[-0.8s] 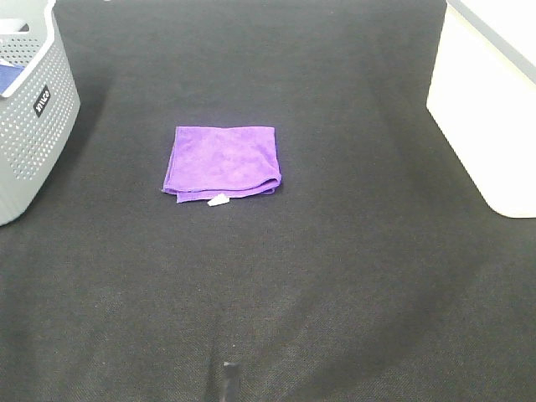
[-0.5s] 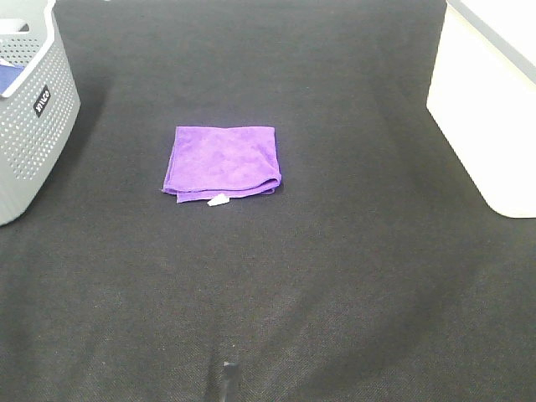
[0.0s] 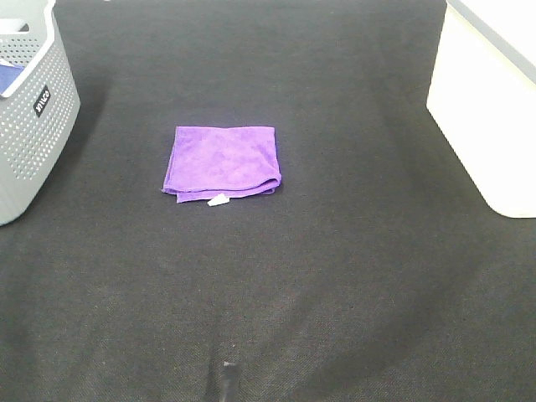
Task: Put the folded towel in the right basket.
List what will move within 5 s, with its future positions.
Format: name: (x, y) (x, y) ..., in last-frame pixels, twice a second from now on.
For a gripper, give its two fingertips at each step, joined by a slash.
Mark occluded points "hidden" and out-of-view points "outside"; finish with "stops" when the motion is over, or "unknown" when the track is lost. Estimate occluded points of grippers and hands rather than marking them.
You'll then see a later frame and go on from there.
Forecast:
black robot gripper: outside outside outside outside outside outside outside outside (251, 100)/(308, 121) (254, 131)/(304, 150) (251, 145)/(288, 160)

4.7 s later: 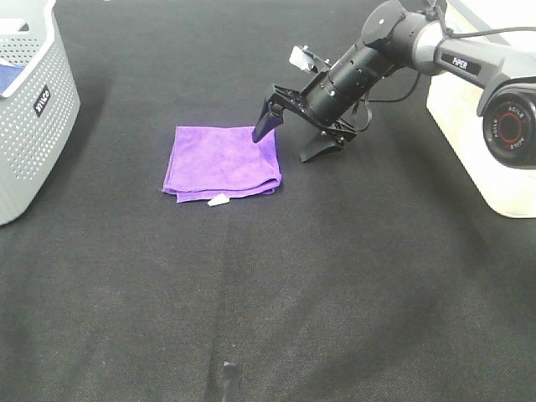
black robot gripper: (255, 141)/(302, 160) (249, 148)/(281, 160) (243, 154)/(260, 161) (238, 160)/(244, 161) outside outside outside outside outside outside outside

